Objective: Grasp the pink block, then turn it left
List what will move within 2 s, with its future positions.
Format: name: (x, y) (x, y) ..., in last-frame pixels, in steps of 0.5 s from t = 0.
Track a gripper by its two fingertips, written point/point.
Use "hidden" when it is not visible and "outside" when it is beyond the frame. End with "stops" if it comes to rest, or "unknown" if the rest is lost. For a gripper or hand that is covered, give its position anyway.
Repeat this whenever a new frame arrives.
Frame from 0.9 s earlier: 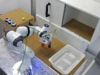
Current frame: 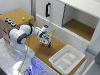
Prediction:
pink block: (43, 44) (43, 44) (42, 43) (41, 42) (42, 42)
gripper: (46, 43)/(41, 41) (46, 43)/(42, 42) (44, 42)/(42, 41) (42, 39)/(40, 39) (42, 40)/(41, 41)

